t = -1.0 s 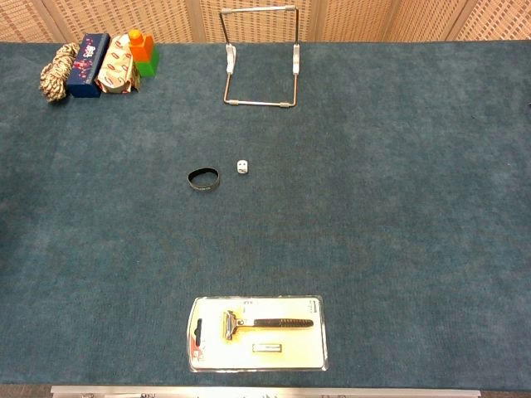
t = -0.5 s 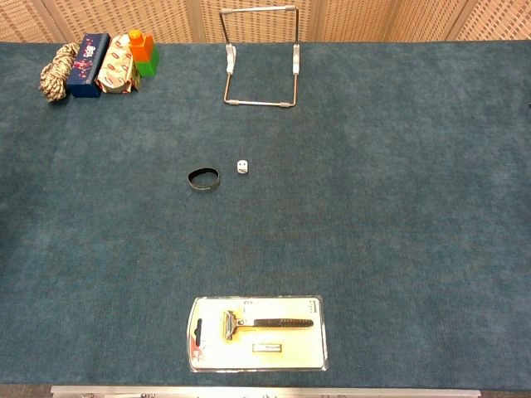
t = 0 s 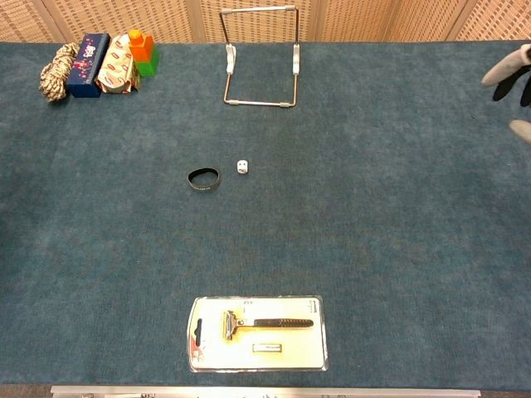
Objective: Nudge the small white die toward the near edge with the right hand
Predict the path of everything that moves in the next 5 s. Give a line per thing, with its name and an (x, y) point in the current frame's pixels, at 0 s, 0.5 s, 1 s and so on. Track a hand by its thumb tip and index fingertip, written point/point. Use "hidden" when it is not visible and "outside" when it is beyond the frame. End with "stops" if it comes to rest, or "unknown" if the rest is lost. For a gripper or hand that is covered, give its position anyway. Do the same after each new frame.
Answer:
small white die: (242, 167) (242, 167) (242, 167) (242, 167) (242, 167) (242, 167) (243, 169) (244, 175) (246, 181) (247, 185) (248, 191)
five-fingered robot hand: (512, 124)/(484, 83) (390, 108)/(338, 104) (313, 109)/(266, 114) (283, 121)/(254, 139) (268, 129)/(246, 146) (259, 137)/(241, 153) (256, 144)/(240, 159) (259, 152)/(243, 167) (261, 153)/(242, 168) (262, 157)/(243, 172) (266, 169)/(248, 183)

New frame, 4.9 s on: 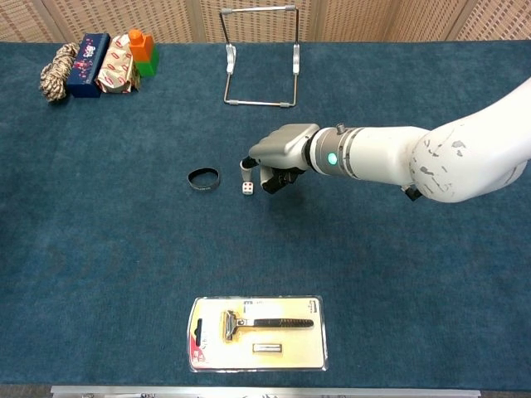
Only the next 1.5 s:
small white die: (248, 188) (248, 200) stops
five-fingered robot hand: (265, 167)/(247, 181) (270, 177)/(249, 193) (325, 128)/(300, 129) (407, 104)/(396, 70)

